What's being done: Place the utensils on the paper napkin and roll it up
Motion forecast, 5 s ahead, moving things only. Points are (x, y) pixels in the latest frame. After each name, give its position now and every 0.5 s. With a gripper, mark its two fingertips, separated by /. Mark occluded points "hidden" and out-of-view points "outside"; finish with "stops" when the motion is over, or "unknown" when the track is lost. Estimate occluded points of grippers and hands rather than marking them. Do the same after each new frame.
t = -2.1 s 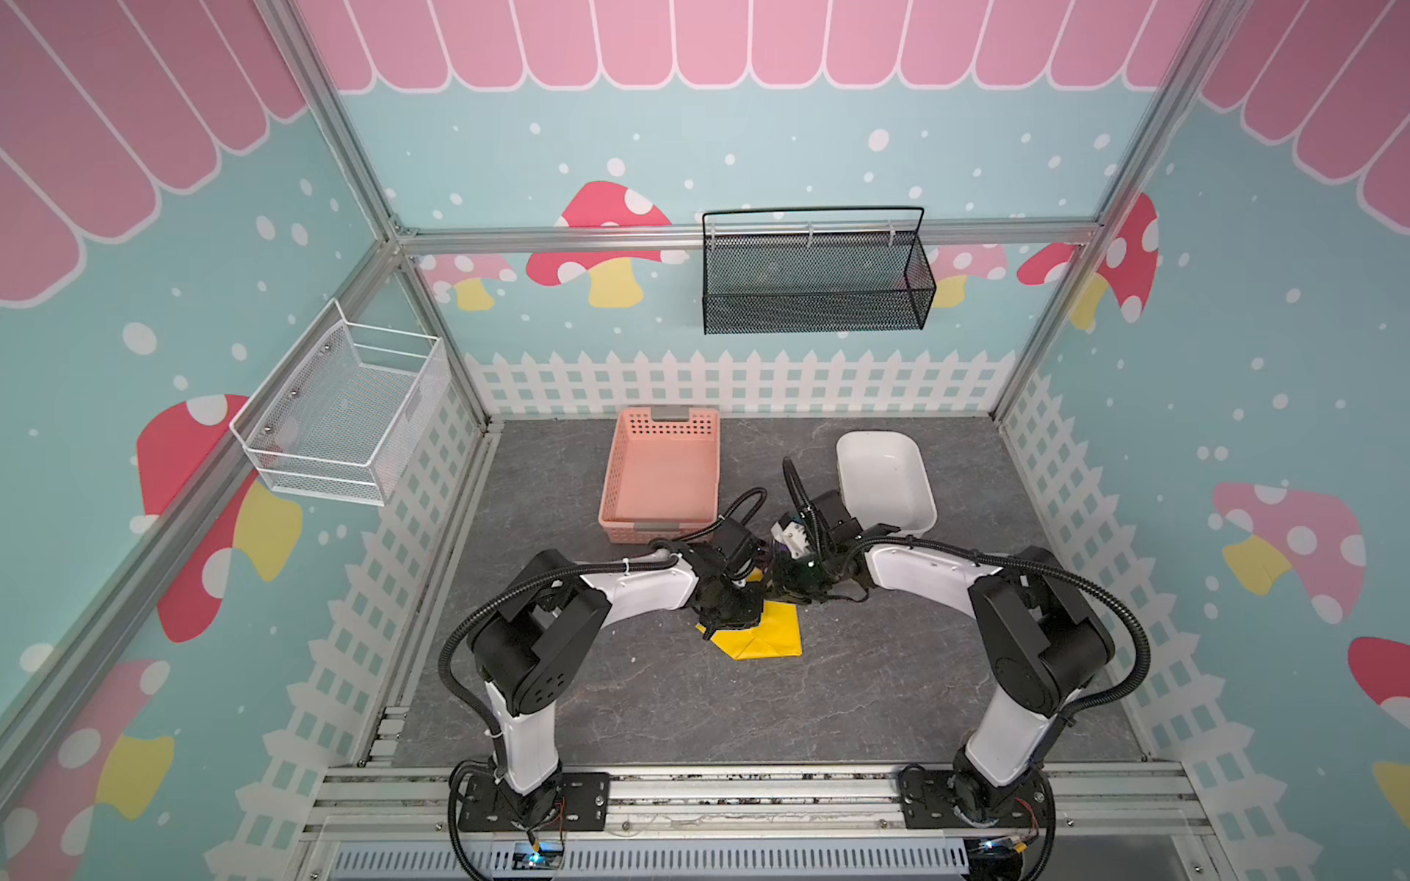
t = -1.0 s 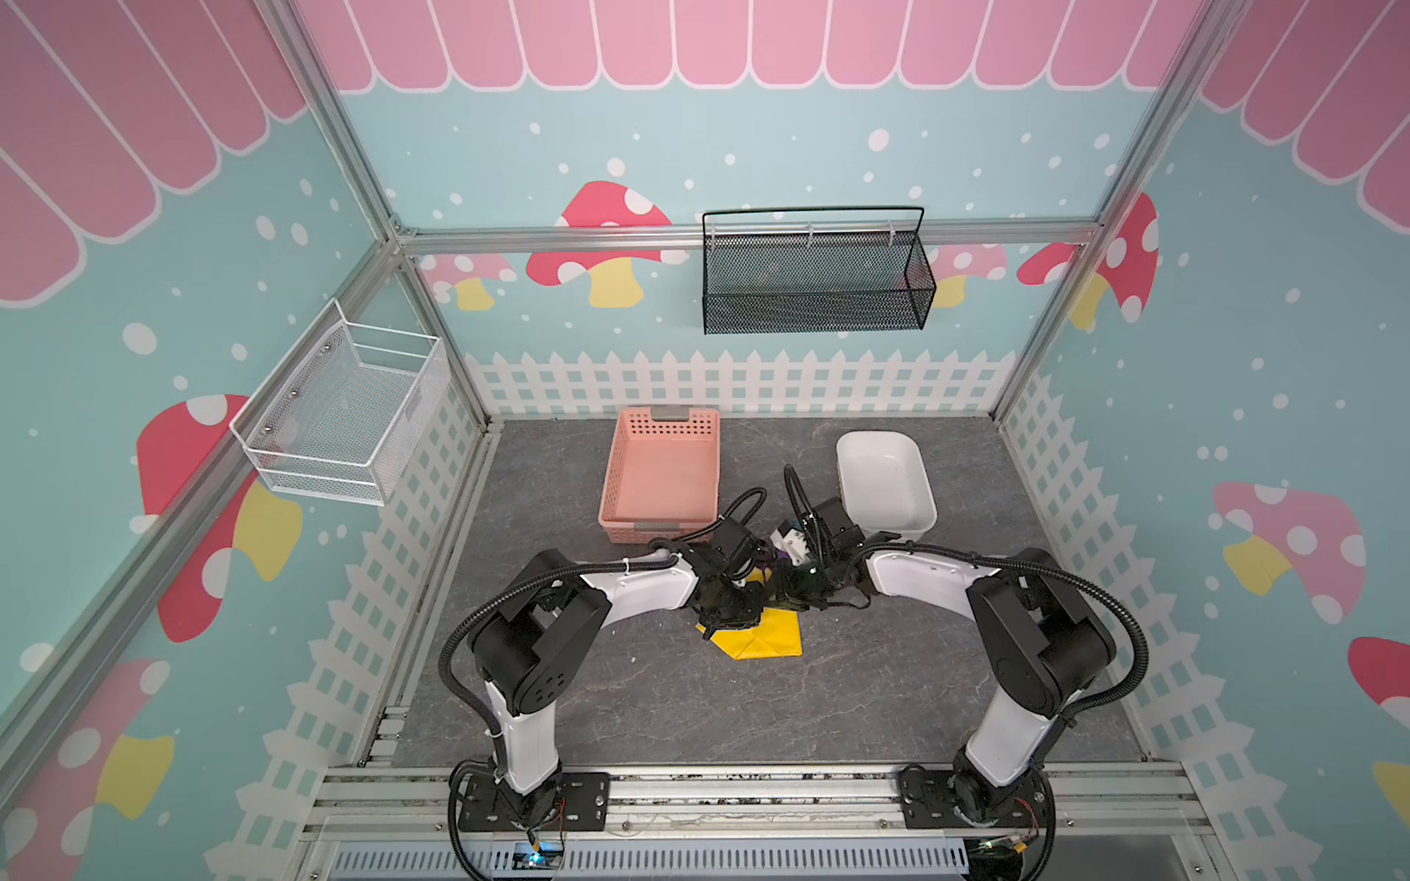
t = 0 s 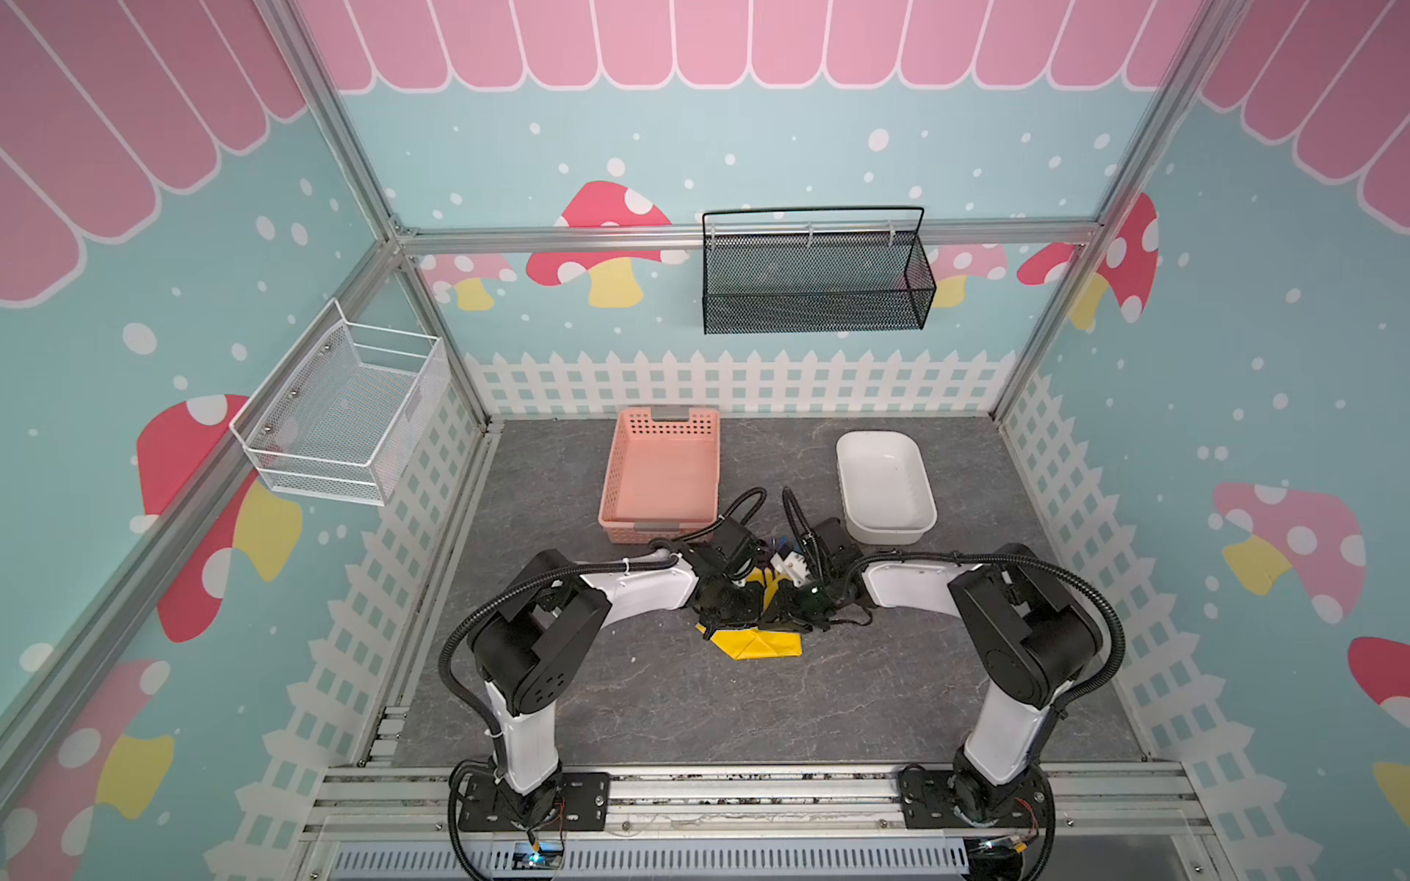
robot's left gripper: (755, 623)/(756, 623) (735, 613)/(737, 613) (686, 633)/(707, 629) (712, 628)/(731, 622) (732, 617)/(749, 610) (726, 635)/(744, 630) (714, 621)/(732, 617) (708, 617)/(713, 616) (735, 606)/(736, 606) (762, 614)/(762, 614) (760, 620)/(761, 619)

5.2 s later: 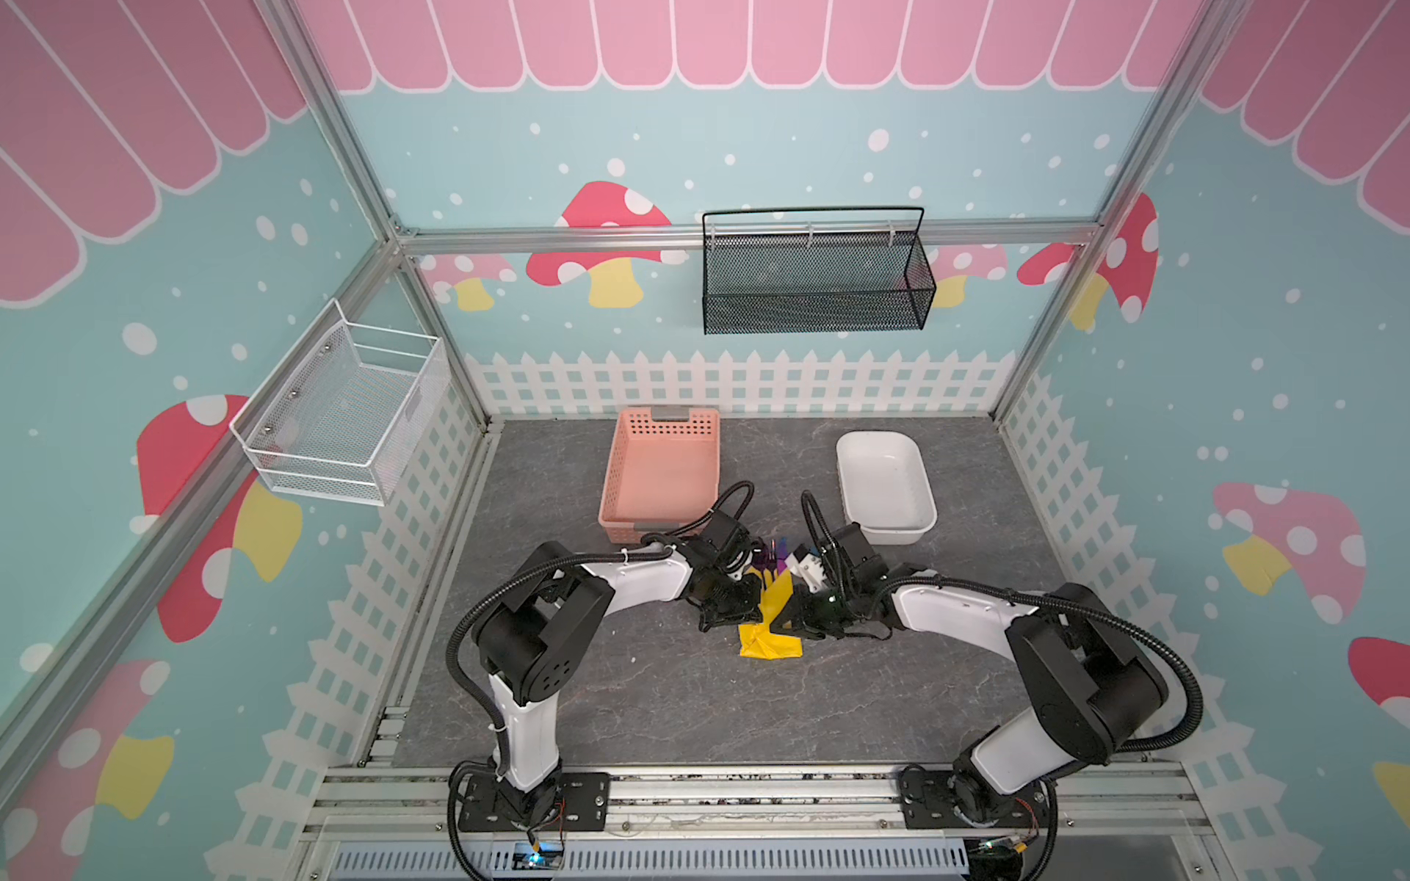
yellow paper napkin: (771, 617) (771, 617) (776, 617) (783, 618) (784, 619) (784, 619) (786, 619) (792, 619) stops
robot's left gripper: (759, 620)/(760, 620) (759, 620)/(760, 620) (769, 606)/(770, 605) (791, 609)/(792, 609) (796, 610)/(796, 610) (795, 611)/(796, 611) (798, 609)/(798, 609) (817, 614)/(818, 613) stops
robot's right gripper: (771, 629)/(774, 630) (771, 650)/(773, 650) (771, 651)/(772, 652) (772, 651)/(773, 651) (784, 656)/(785, 657) (789, 651)/(790, 652) (787, 652)/(788, 652) (788, 652)/(789, 652) (791, 655)/(793, 656) (805, 660)/(810, 663) (805, 649)/(820, 659)

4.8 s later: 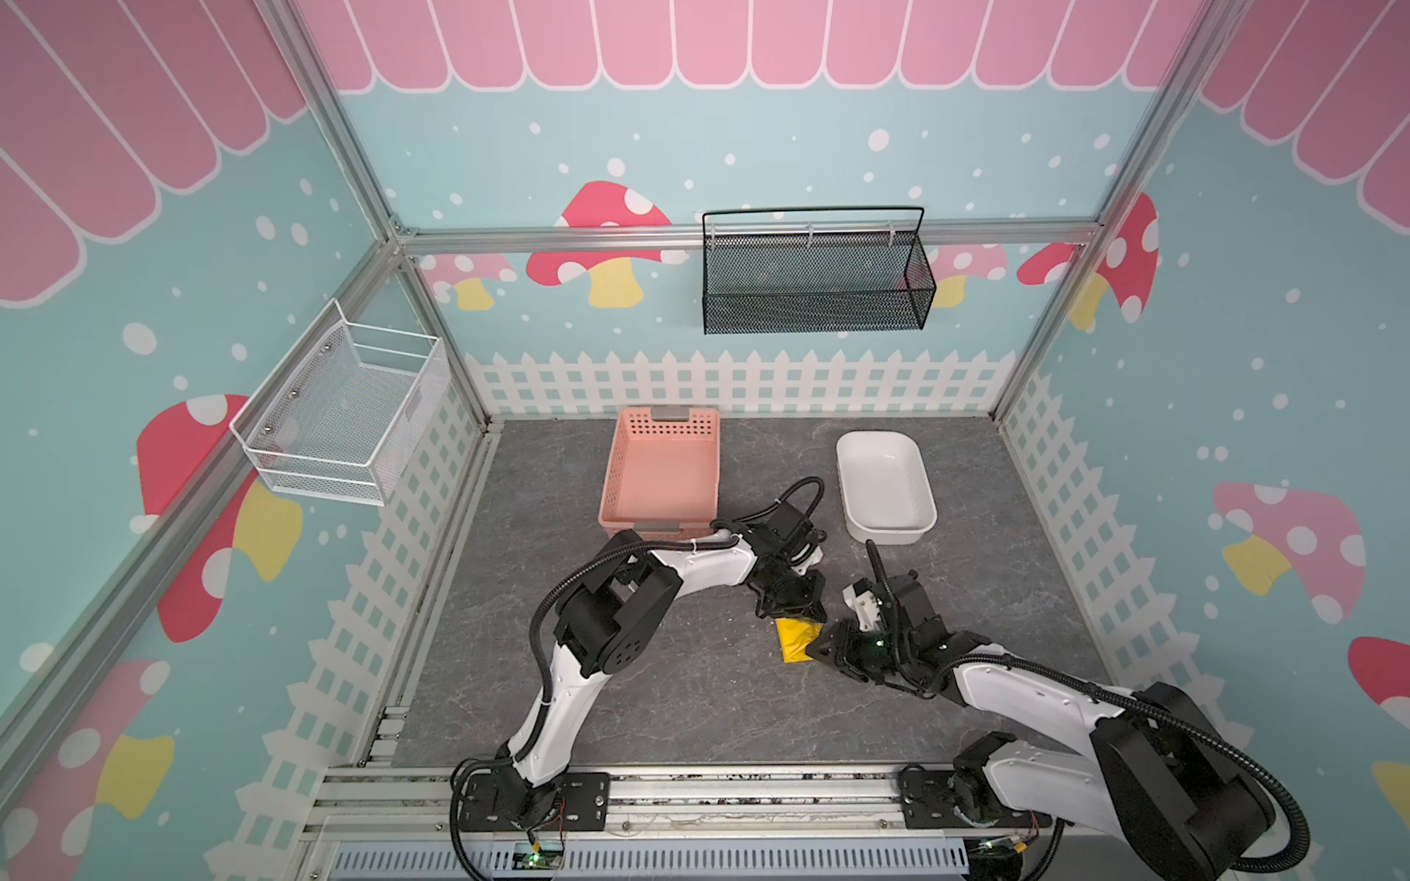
robot's left gripper: (822, 621)/(823, 620) (823, 620)/(824, 620) (823, 620)/(824, 620) (823, 620)/(824, 620) (823, 619)/(824, 619) (815, 593)/(829, 593) (797, 590)/(799, 590) (791, 614)/(792, 614) stops
robot's right gripper: (807, 650)/(818, 657) (804, 645)/(818, 655) (801, 645)/(818, 656) (804, 646)/(814, 652) (809, 651)/(811, 652) (810, 652)/(811, 652) (810, 652)/(810, 652) (809, 652)/(811, 653) (817, 625)/(828, 630) (825, 597)/(843, 602) (802, 614)/(815, 618)

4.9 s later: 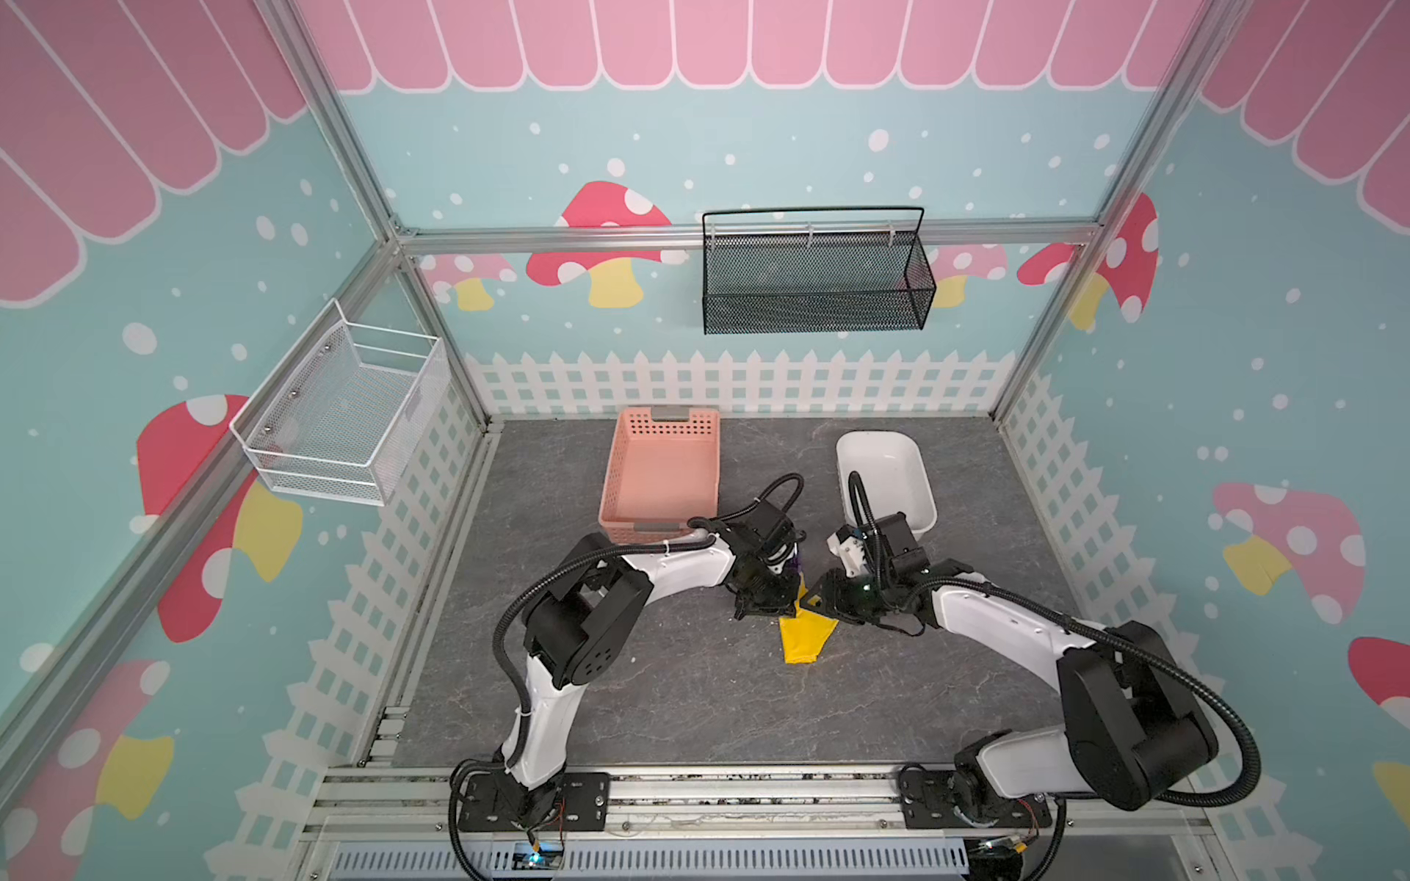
robot's left gripper: (793, 615)/(793, 615) (793, 615)/(793, 615) (793, 615)/(794, 615) (791, 611)/(793, 611) (775, 585)/(784, 585) (811, 550)/(817, 550) (802, 568)/(808, 568) (796, 571)/(800, 571) (783, 576)/(787, 576) (805, 560)/(809, 560) (805, 579)/(809, 579)

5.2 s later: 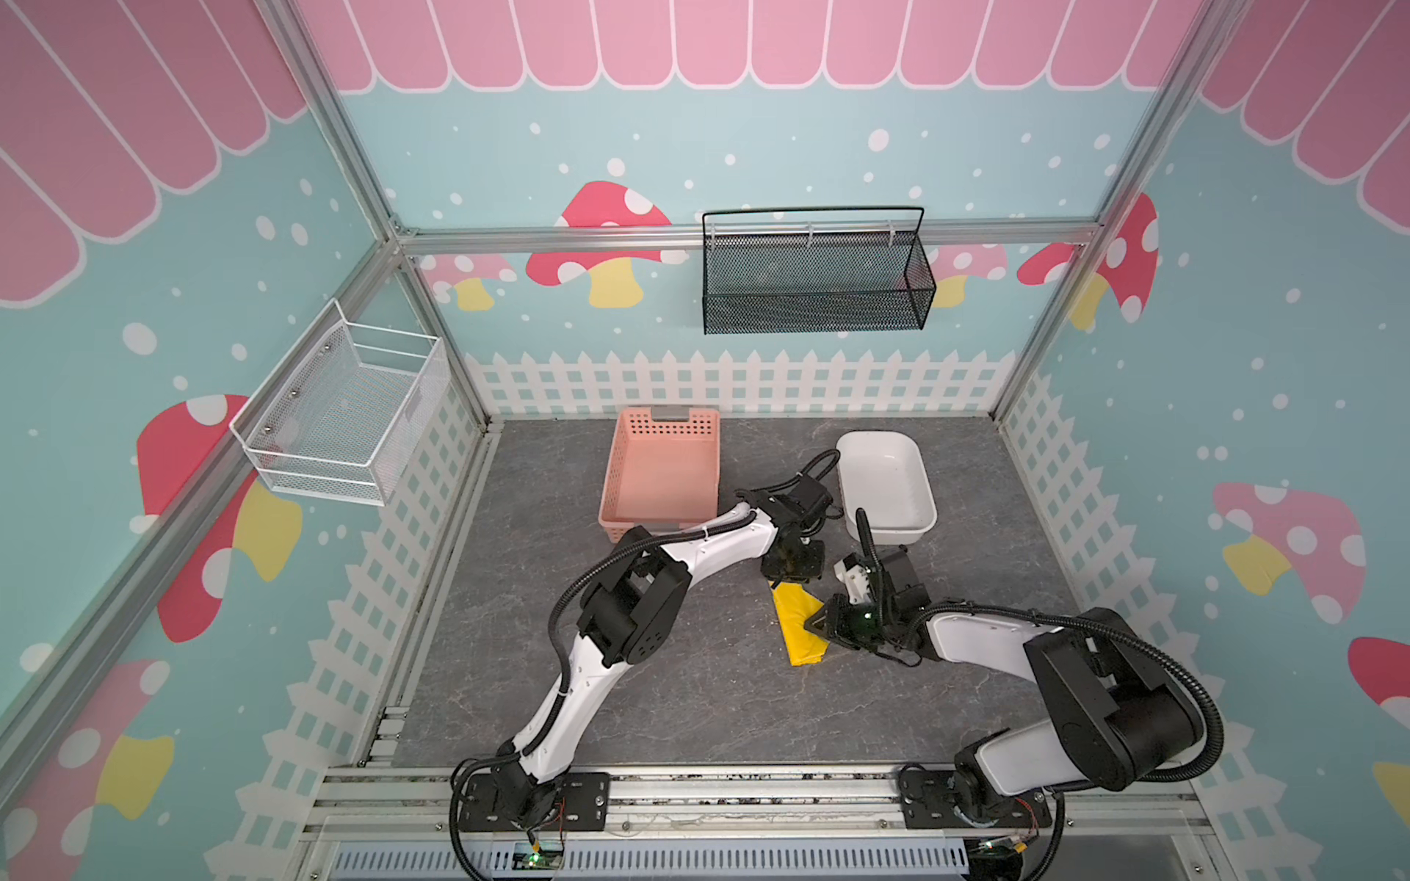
robot's left gripper: (804, 579)/(807, 580) (790, 584)/(793, 584) (781, 583)/(786, 584) (785, 576)/(791, 576) (789, 612)/(794, 613) stops
robot's right gripper: (807, 628)/(816, 632) (808, 629)/(816, 633) (808, 629)/(816, 634) (808, 630)/(816, 634) (808, 631)/(817, 635) (800, 643)/(808, 647) (818, 659)/(830, 664) (812, 647)/(823, 651) (797, 647)/(808, 650) (801, 663)/(814, 667) (792, 664)/(799, 666)

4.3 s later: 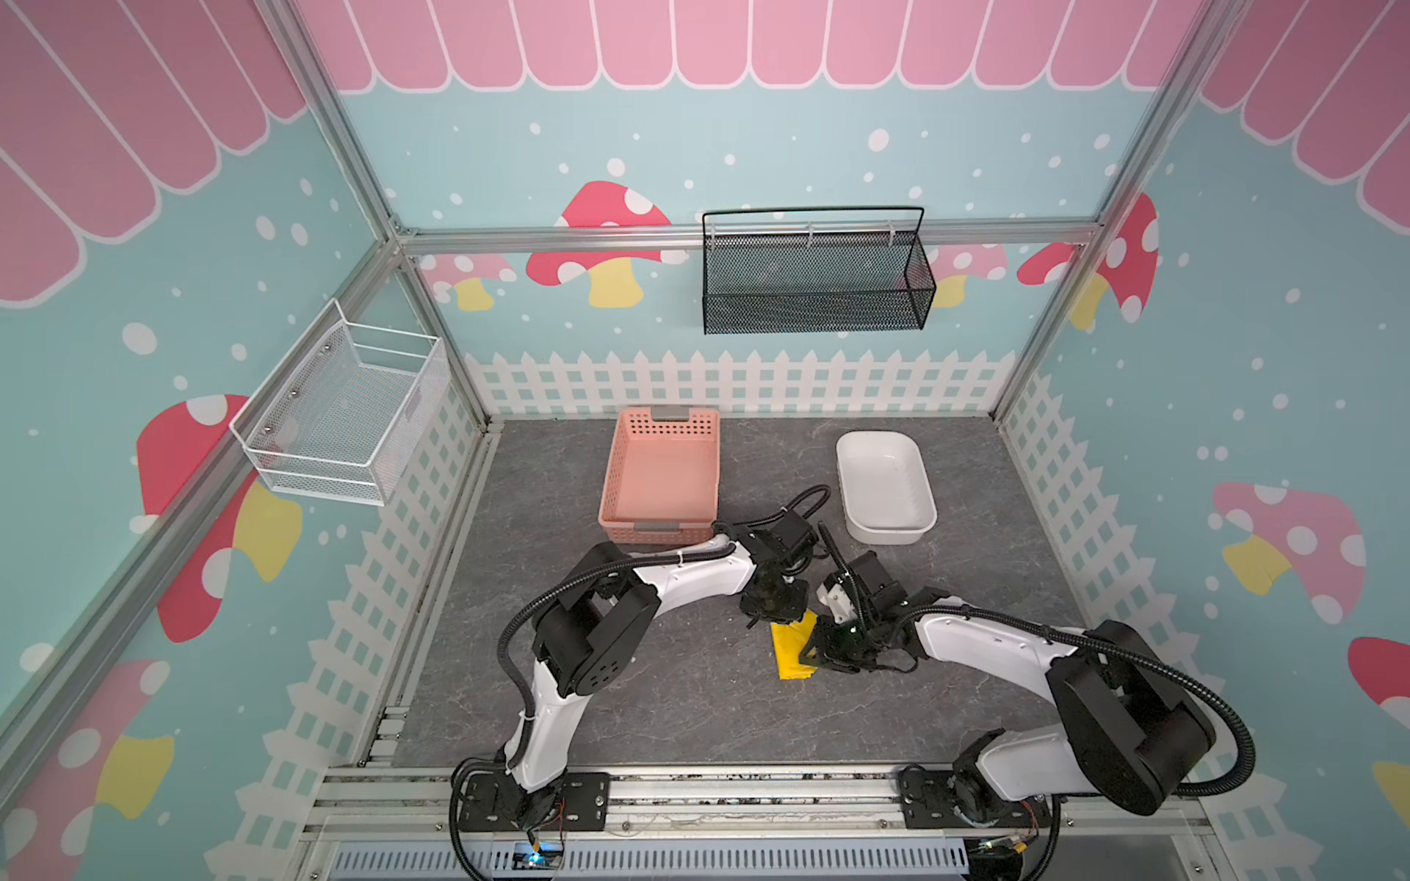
robot's left gripper: (787, 617)/(791, 618) (786, 618)/(790, 618) (783, 612)/(787, 613) (746, 597)/(763, 596) (755, 652)/(771, 643) (774, 653)/(789, 640) (793, 643)/(807, 629) (801, 639)/(815, 626) (805, 635)/(814, 626) (808, 630)/(811, 626) (804, 616)/(805, 615)

